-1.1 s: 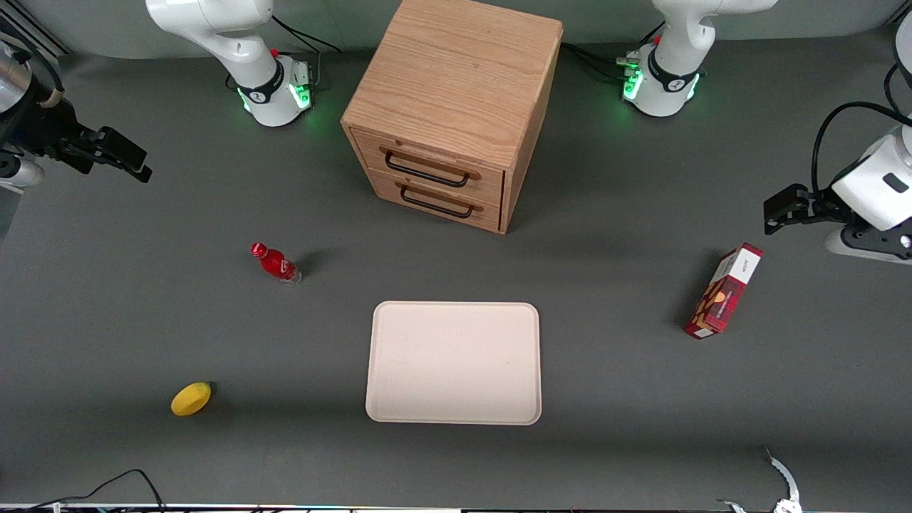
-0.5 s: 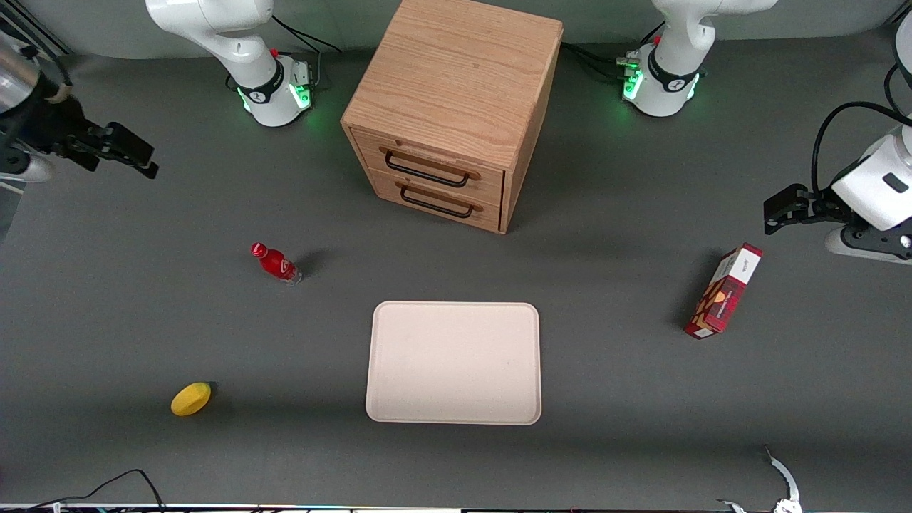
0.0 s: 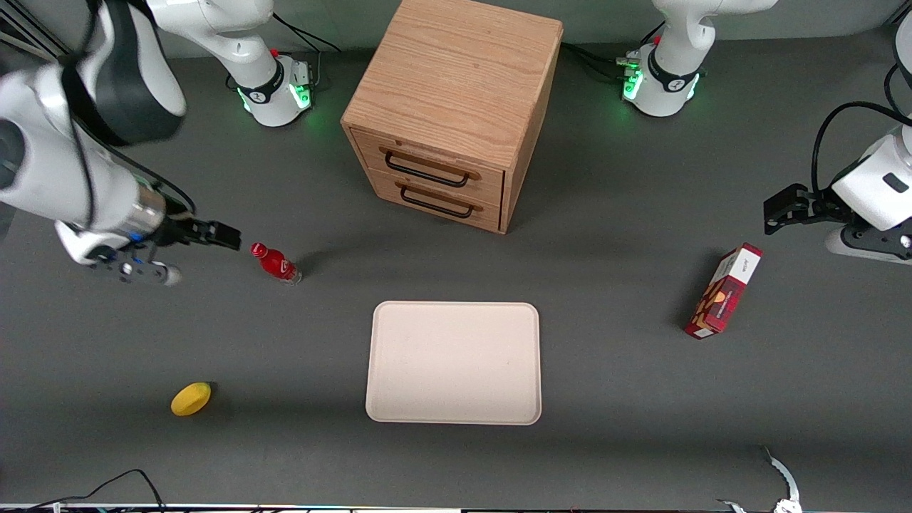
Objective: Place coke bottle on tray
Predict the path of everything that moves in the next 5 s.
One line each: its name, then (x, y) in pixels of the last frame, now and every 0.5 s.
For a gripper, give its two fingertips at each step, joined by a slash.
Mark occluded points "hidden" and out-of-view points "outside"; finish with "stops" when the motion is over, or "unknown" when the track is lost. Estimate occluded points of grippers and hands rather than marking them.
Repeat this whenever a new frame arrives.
red coke bottle: (278, 264) (278, 264) (278, 264) (278, 264) (273, 263) (254, 262) (234, 261) (291, 309) (349, 358) (384, 387) (385, 390)
gripper: (191, 238)/(237, 243) (234, 258)/(273, 265) (247, 252)/(284, 259) (256, 250)/(276, 254) (258, 251)/(270, 253) (222, 243)/(237, 245) (204, 237)/(221, 239) (299, 318)/(313, 325) (360, 360)/(371, 369) (366, 365)/(381, 377) (346, 354)/(379, 382)

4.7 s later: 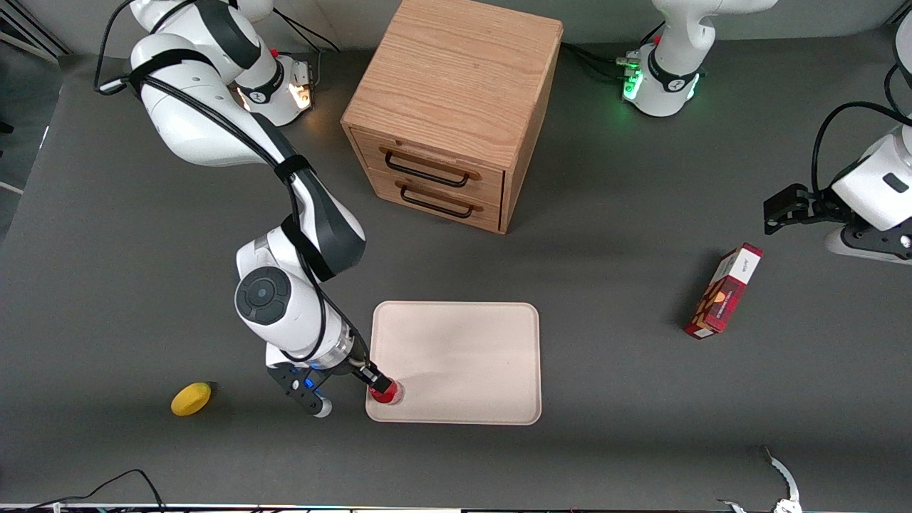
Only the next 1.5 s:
gripper: (359, 361)/(384, 383) (313, 311)/(355, 335) (126, 153)/(190, 163) (124, 187)/(174, 194)

